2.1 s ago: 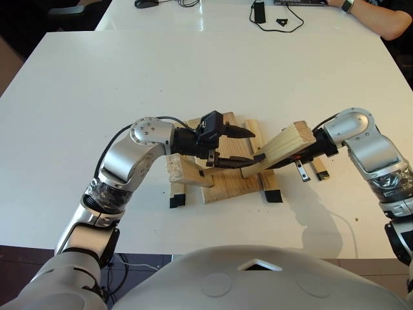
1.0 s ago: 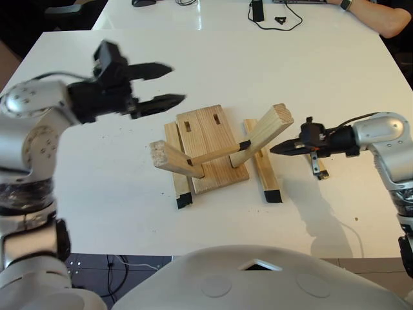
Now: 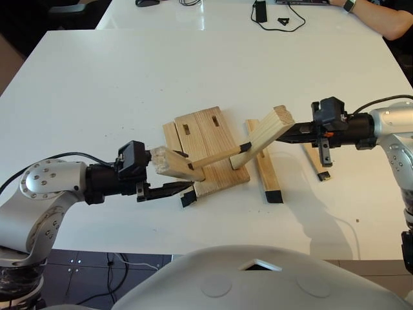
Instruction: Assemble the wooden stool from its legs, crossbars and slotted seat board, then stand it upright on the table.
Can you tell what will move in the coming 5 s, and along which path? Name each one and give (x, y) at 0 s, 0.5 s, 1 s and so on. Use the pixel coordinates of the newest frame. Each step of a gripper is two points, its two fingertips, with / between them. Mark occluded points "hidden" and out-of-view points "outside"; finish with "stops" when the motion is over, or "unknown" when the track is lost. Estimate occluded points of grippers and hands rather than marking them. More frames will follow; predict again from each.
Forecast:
slotted wooden seat with two legs and crossbar: (217, 152) (217, 149) (217, 146) (217, 143) (222, 143) (226, 143) (228, 143) stops
left gripper: (188, 156)/(194, 183) (193, 150)/(200, 175) (198, 145)/(205, 168) (201, 141)/(209, 163) (202, 146)/(210, 168) (202, 151)/(212, 172) (202, 154)/(212, 174) (200, 152)/(211, 173) stops
right gripper: (271, 134)/(270, 138) (269, 134)/(268, 139) (266, 135)/(266, 140) (265, 136)/(264, 141) (266, 140)/(266, 145) (268, 143)/(267, 149) (268, 145)/(268, 151) (266, 143)/(266, 149) (267, 138)/(265, 150) (268, 135)/(266, 150) (267, 134)/(266, 149)

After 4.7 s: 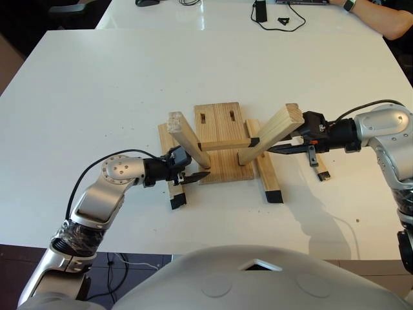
slotted wooden seat with two legs and crossbar: (228, 141) (229, 140) (229, 139) (229, 138) (225, 141) (221, 141) (219, 140) (216, 141) (216, 141) (220, 140) (220, 136)
left gripper: (200, 151)/(210, 172) (199, 150)/(210, 171) (198, 149)/(209, 170) (198, 148)/(209, 169) (194, 151)/(205, 172) (189, 149)/(202, 171) (175, 139)/(189, 163) (153, 126)/(168, 155) (117, 44)/(142, 67) (185, 40)/(214, 65) (178, 19)/(204, 29)
right gripper: (268, 134)/(266, 150) (267, 133)/(265, 149) (266, 134)/(264, 150) (264, 135)/(262, 151) (262, 138)/(259, 154) (260, 138)/(257, 153) (259, 138)/(256, 152) (258, 139)/(255, 152) (260, 138)/(257, 150) (261, 139)/(257, 153) (258, 140)/(255, 151)

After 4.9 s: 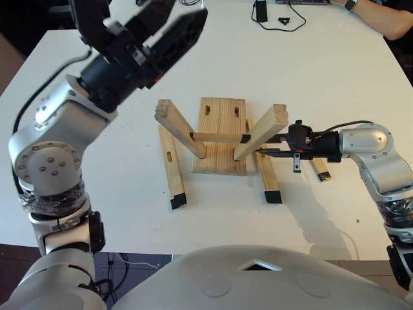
slotted wooden seat with two legs and crossbar: (220, 136) (220, 136) (220, 136) (220, 136) (220, 136) (232, 138) (236, 132) (238, 133) (241, 134) (239, 131) (235, 125)
wooden leg with black taped end: (172, 165) (172, 165) (170, 162) (158, 152) (149, 145) stops
wooden leg with black taped end: (264, 161) (264, 161) (267, 155) (290, 150) (307, 150) stops
left gripper: (179, 0)/(207, 9) (170, 93)/(192, 109) (169, 137)/(186, 158) (154, 134)/(172, 155) (155, 116)/(174, 135) (195, 100)/(214, 123) (221, 119)/(239, 141) (206, 113)/(222, 135) (190, 106)/(204, 130) (183, 117)/(194, 143) (197, 143)/(209, 171)
right gripper: (258, 139)/(255, 150) (257, 143)/(253, 152) (258, 141)/(253, 152) (279, 136)/(275, 149) (281, 142)/(279, 156) (254, 184)/(256, 201) (255, 155)/(252, 170) (248, 166)/(247, 181) (242, 177)/(241, 192) (248, 173)/(247, 188) (265, 135)/(261, 149)

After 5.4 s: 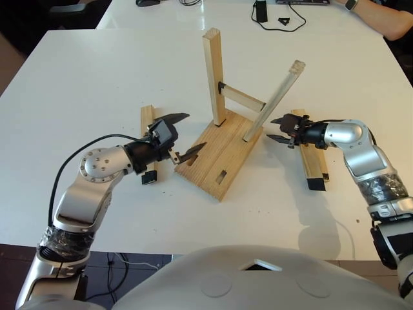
wooden leg with black taped end: (307, 149) (307, 149) (307, 149) (307, 149) (305, 150) (303, 150) (302, 150) (300, 150) (295, 149) (291, 148) (288, 147)
left gripper: (190, 114)/(206, 142) (191, 130)/(205, 155) (181, 133)/(196, 156) (180, 140)/(199, 158) (181, 144)/(203, 160) (189, 144)/(212, 159) (191, 143)/(213, 158) (190, 143)/(212, 158) (187, 144)/(211, 158) stops
right gripper: (270, 121)/(267, 135) (261, 125)/(258, 138) (259, 135)/(255, 148) (300, 131)/(291, 145) (323, 131)/(311, 145) (323, 135)/(312, 150) (319, 135)/(310, 149) (320, 136)/(309, 149) (327, 140)/(313, 152) (334, 144)/(317, 154) (333, 143)/(315, 154)

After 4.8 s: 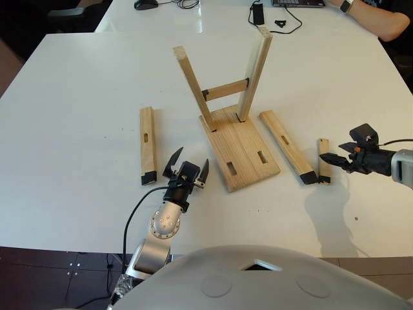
short wooden crossbar: (324, 161) (326, 163) (324, 159) (327, 126) (297, 111) (264, 109) (258, 122) (209, 127) (143, 116) (134, 123) (132, 136)
left gripper: (183, 147)/(208, 159) (186, 144)/(209, 157) (181, 145)/(205, 158) (159, 129)/(185, 143) (206, 104)/(228, 127) (262, 88)/(276, 116) (264, 108)/(270, 122) (213, 117)/(219, 129) (147, 108)/(151, 119) (139, 116)/(141, 128) (136, 129)/(139, 141)
right gripper: (338, 146)/(319, 156) (331, 145)/(312, 156) (327, 151)/(314, 158) (330, 120)/(320, 125) (298, 104)/(294, 117) (264, 101)/(265, 120) (258, 112)/(259, 131) (265, 119)/(266, 137) (283, 116)/(277, 132) (282, 121)/(275, 136) (279, 129)/(273, 143)

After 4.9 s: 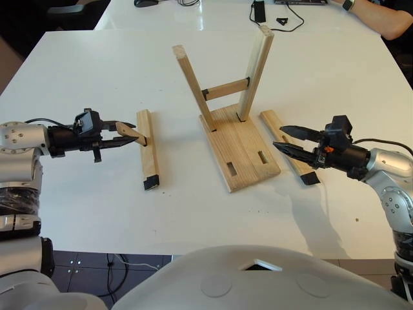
wooden leg with black taped end: (148, 149) (145, 165) (148, 167) stops
short wooden crossbar: (132, 134) (132, 147) (138, 148) (139, 149) (141, 150) (138, 150) (133, 152) stops
left gripper: (136, 126)/(139, 138) (137, 140)/(139, 152) (144, 140)/(146, 152) (147, 146)/(151, 159) (151, 149)/(158, 164) (155, 116)/(167, 136) (149, 77)/(164, 101) (148, 81)/(163, 104) (147, 88)/(161, 111) (152, 80)/(168, 106) (192, 174)/(201, 200)

